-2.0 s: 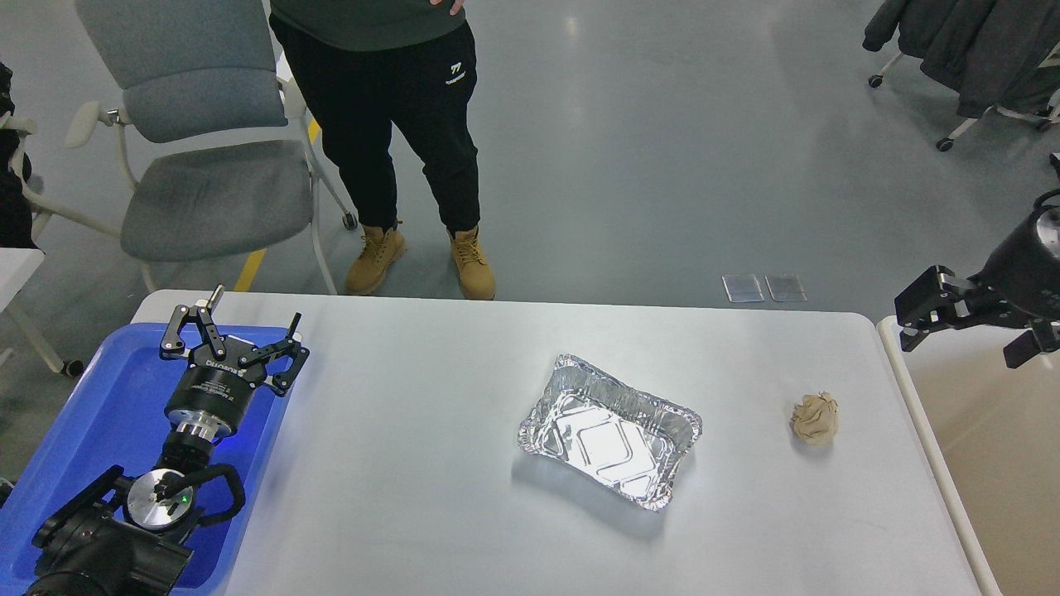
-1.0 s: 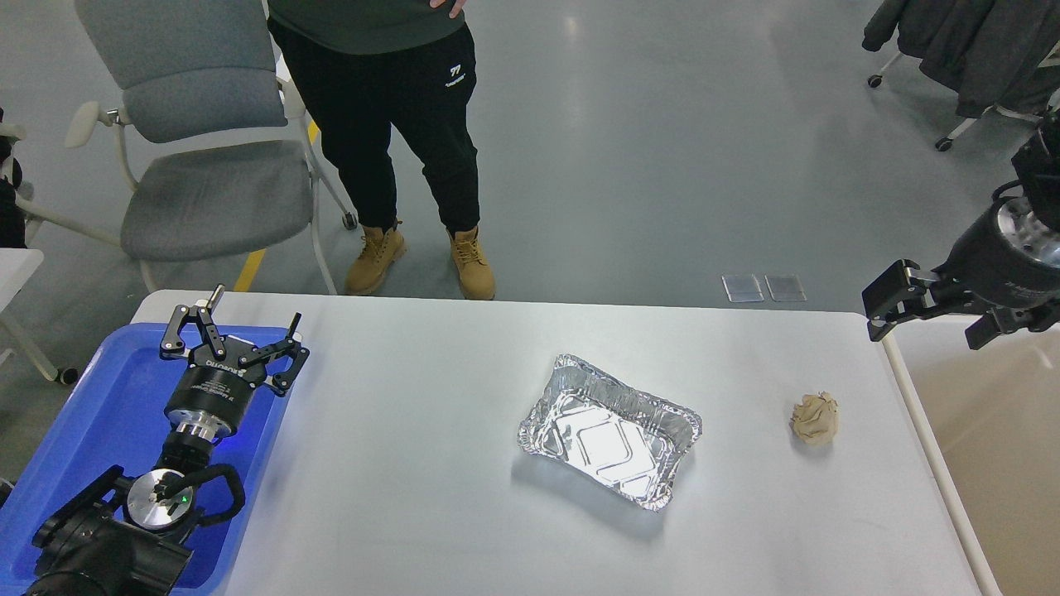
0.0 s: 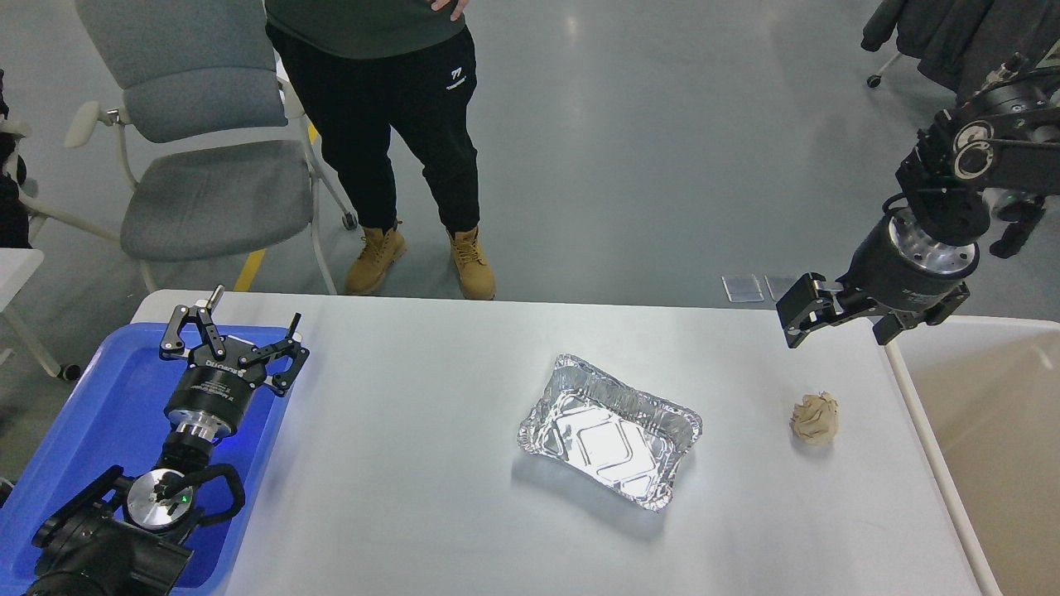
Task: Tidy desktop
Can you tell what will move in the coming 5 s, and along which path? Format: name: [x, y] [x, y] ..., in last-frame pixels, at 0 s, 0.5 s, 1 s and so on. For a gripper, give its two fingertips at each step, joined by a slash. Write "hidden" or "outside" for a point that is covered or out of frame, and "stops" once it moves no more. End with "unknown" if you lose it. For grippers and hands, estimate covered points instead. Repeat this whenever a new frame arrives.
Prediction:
aluminum foil tray: [608, 432] [608, 432] [608, 432] [608, 432] [608, 432] [608, 432] [608, 432] [610, 434] [613, 435] [616, 433] [640, 410]
robot's right gripper: [781, 336]/[861, 337] [734, 339]/[809, 339] [695, 373]/[765, 376] [670, 409]/[736, 428] [664, 420]/[725, 445] [639, 440]/[698, 458] [643, 454]/[696, 466] [652, 465]/[688, 472] [662, 475]/[672, 477] [673, 474]/[673, 474] [698, 444]/[698, 444]

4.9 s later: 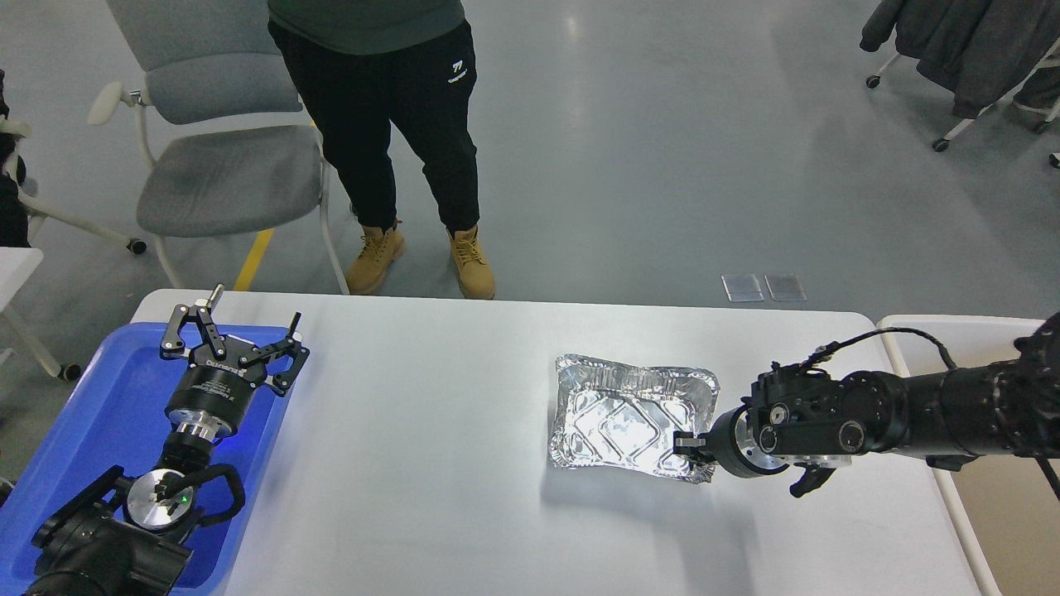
aluminum foil tray: [633, 417] [665, 382] [703, 331] [748, 283] [793, 235] [893, 211] [1031, 255] [1050, 300] [1037, 362] [1019, 409] [993, 447]
robot's right gripper: [687, 452]/[687, 452] [736, 419]/[736, 419] [770, 361]/[770, 361] [819, 291]/[819, 291] [841, 260]/[841, 260] [966, 249]/[966, 249] outside outside outside outside [1052, 465]/outside

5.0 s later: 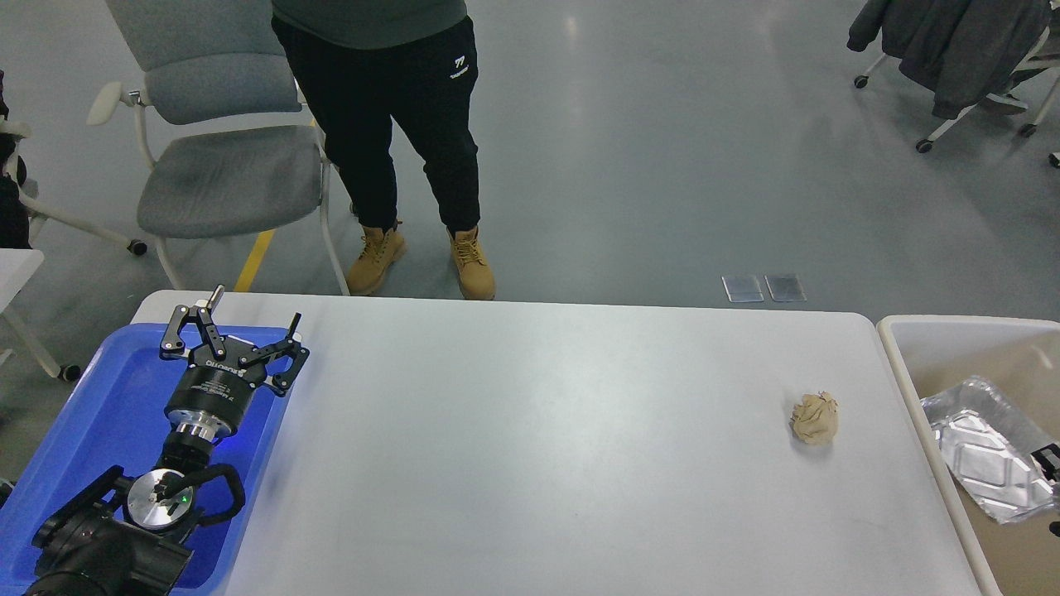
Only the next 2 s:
robot's right gripper: [1050, 460]/outside outside outside outside [1005, 194]/outside

